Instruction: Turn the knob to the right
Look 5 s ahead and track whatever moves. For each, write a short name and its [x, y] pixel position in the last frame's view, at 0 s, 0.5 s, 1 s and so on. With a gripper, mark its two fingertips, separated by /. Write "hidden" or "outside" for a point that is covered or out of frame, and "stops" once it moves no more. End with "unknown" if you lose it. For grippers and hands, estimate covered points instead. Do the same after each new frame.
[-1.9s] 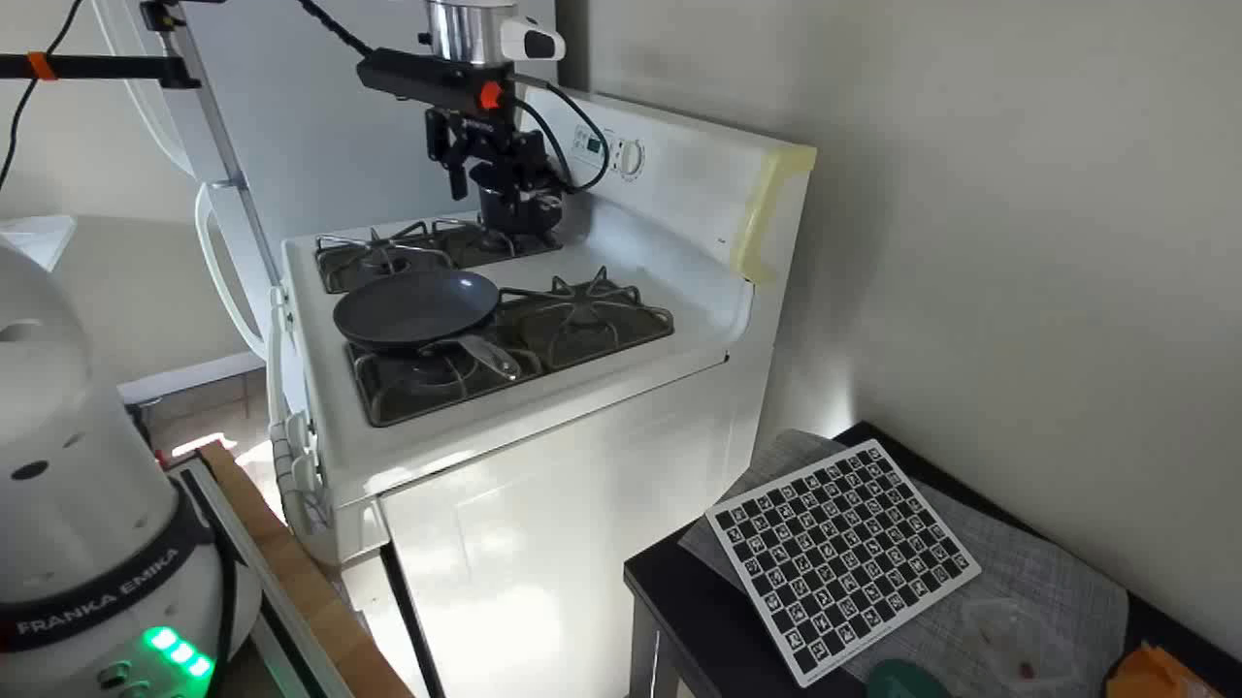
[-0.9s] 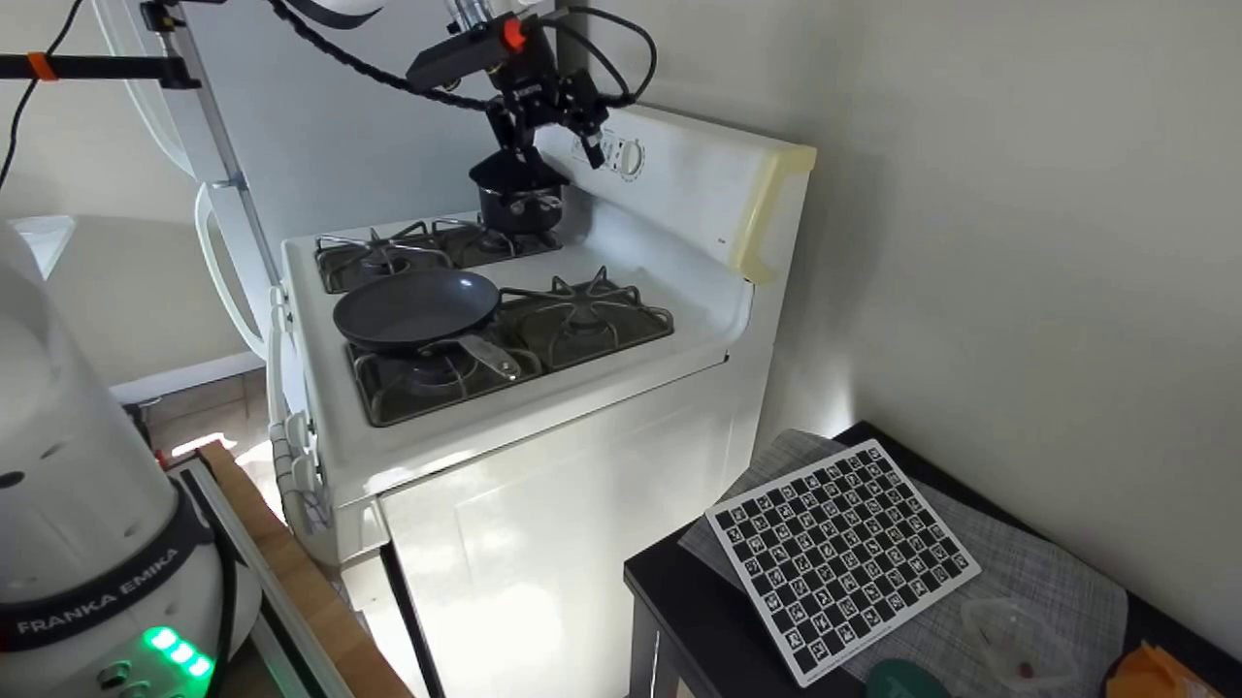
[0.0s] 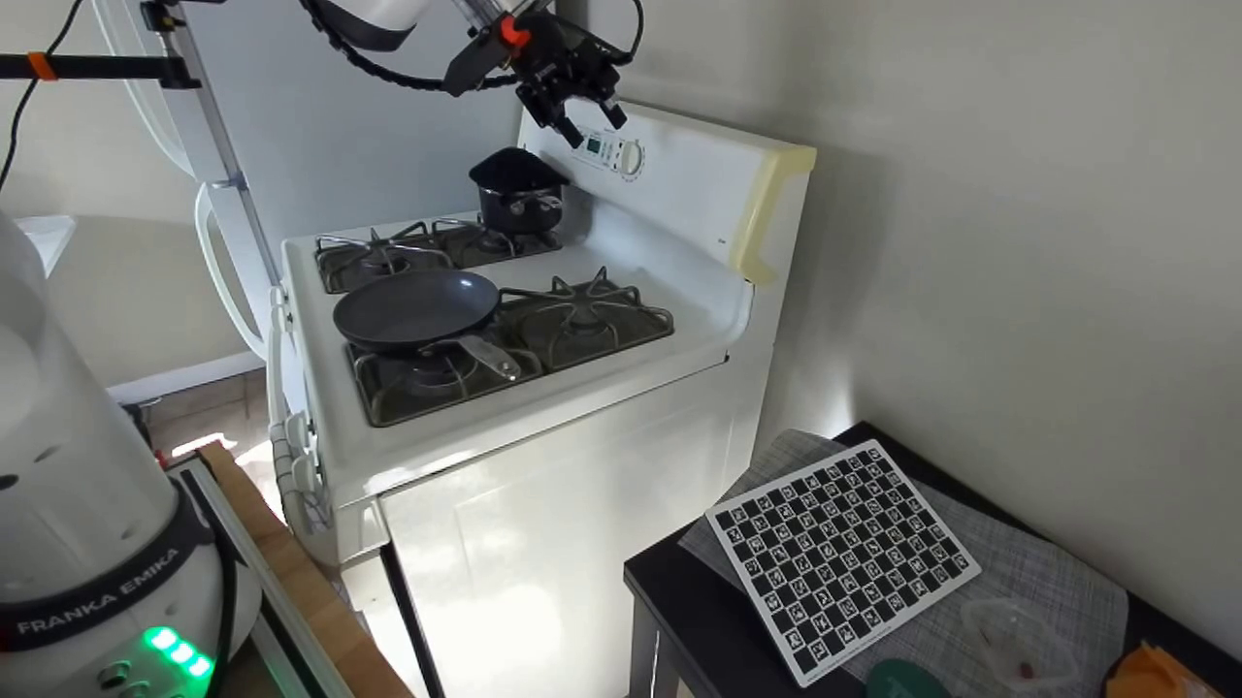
gripper: [620, 125]/[581, 144] [629, 129]/[592, 143] [626, 126]/[592, 135] [617, 147]/[584, 153] [620, 149]/[586, 155] [634, 150]/[599, 156] [636, 152]/[600, 156] [635, 149]/[614, 151] [627, 152]/[593, 150] [627, 159]/[600, 157] [628, 160]/[610, 159]

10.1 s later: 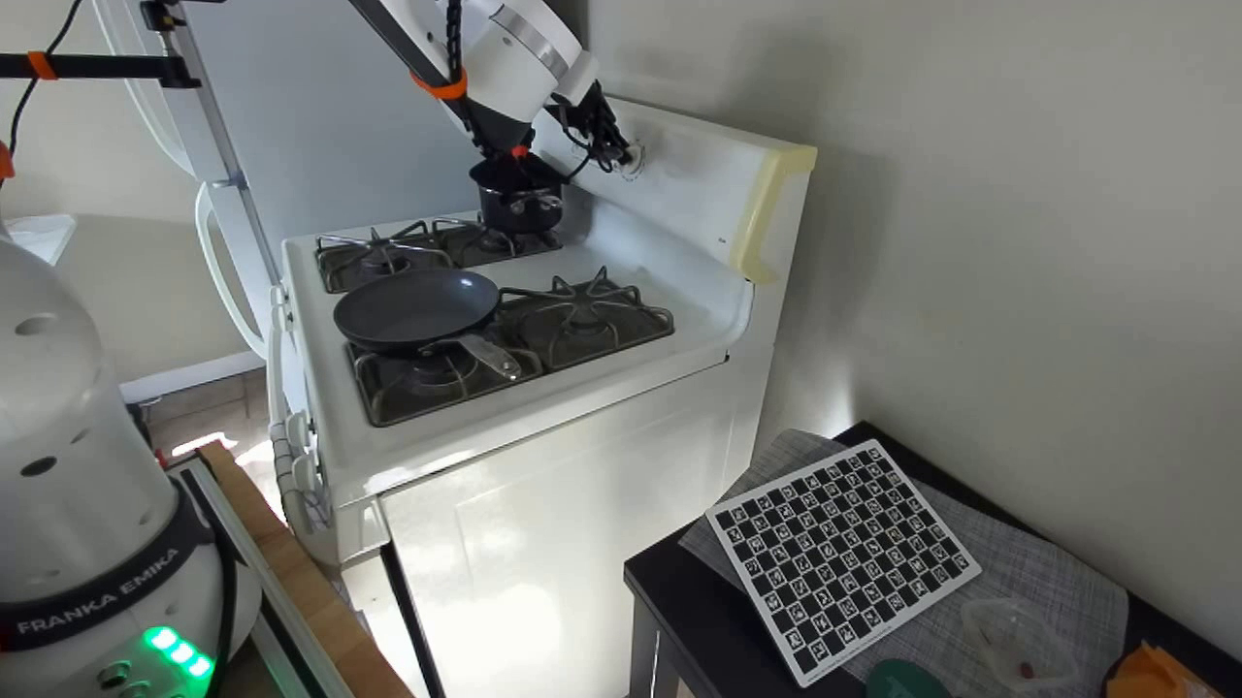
gripper: [626, 159]/[626, 153] [626, 159]/[626, 153] [626, 160]/[627, 153] [625, 160]/[627, 153] [626, 160]/[627, 153] [626, 160]/[628, 153] [629, 172]/[638, 147] [617, 188]/[633, 144] [613, 178]/[621, 139] [615, 161]/[612, 134] [613, 133]/[597, 118]

